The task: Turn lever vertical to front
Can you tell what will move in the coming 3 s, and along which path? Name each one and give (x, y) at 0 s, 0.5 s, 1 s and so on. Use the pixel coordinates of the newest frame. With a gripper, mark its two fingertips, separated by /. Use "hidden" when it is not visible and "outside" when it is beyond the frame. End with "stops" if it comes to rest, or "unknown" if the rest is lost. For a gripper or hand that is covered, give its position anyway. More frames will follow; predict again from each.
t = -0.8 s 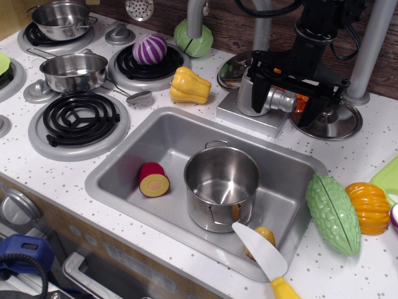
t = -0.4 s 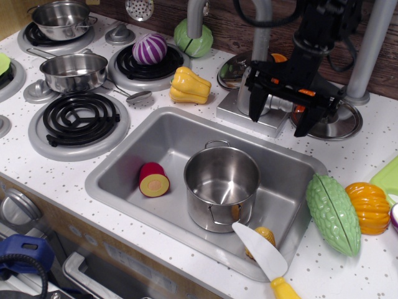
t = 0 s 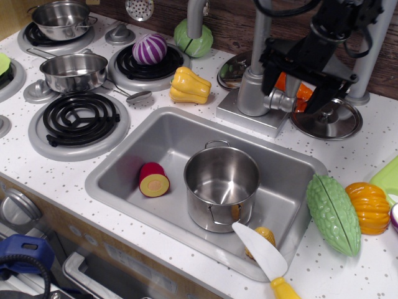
silver faucet lever: (292, 84) (292, 84) (291, 86) (289, 90) (285, 102) (281, 114) (279, 121)
black robot gripper: (266, 95)/(309, 113) (279, 71)/(319, 91) (282, 71)/(312, 85) (281, 80)/(302, 87) (274, 100)/(295, 106) (284, 131)/(300, 136) (294, 149)/(307, 152)

